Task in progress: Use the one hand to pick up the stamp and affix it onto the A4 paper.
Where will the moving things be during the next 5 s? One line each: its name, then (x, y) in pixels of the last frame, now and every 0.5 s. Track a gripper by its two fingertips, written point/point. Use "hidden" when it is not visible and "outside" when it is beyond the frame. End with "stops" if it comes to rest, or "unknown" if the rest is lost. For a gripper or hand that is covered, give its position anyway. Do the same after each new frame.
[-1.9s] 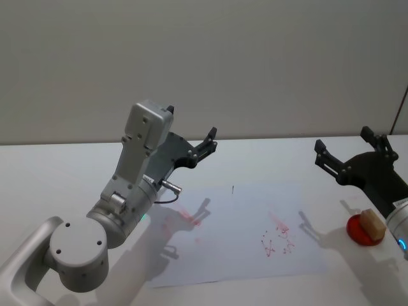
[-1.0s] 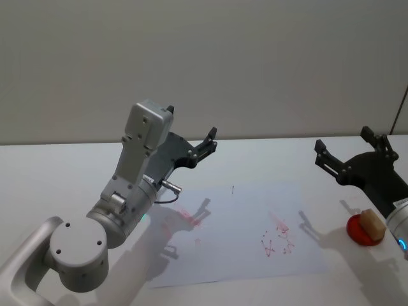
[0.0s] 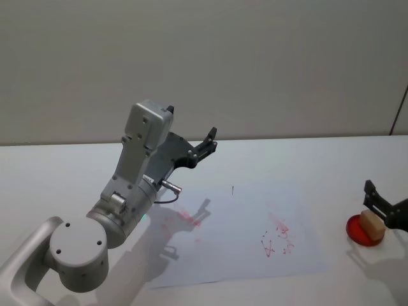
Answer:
wooden stamp: (372, 224) (372, 224) (372, 224) (372, 224) (372, 224) (372, 224) (368, 225) (365, 210) (330, 189) (294, 168) (275, 180)
robot's right gripper: (368, 187)/outside (373, 199)/outside (370, 210)/outside (356, 218)/(398, 209) (346, 222)/(386, 212) (349, 221)/(375, 214) (358, 220)/(367, 217) (354, 204)/(363, 202) (322, 166)/(331, 162) (282, 164)/(290, 160) (263, 178)/(269, 173)

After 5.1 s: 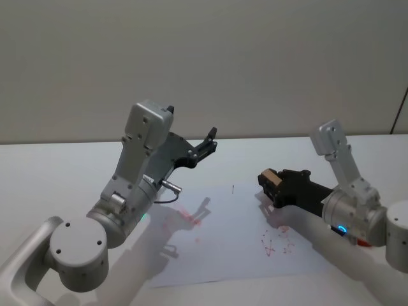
wooden stamp: (272, 183) (268, 196) (272, 203) (273, 203) (288, 170) (308, 148) (341, 169) (374, 189) (369, 208) (367, 215) (365, 219)
robot's right gripper: (261, 180)/(268, 176) (258, 193)/(264, 188) (262, 203)/(268, 198) (263, 200)/(269, 196) (259, 157)/(266, 152) (297, 143)/(305, 139) (349, 173)/(358, 170) (361, 185)/(370, 181) (357, 204)/(366, 201) (356, 211)/(364, 208) (348, 214)/(368, 206)

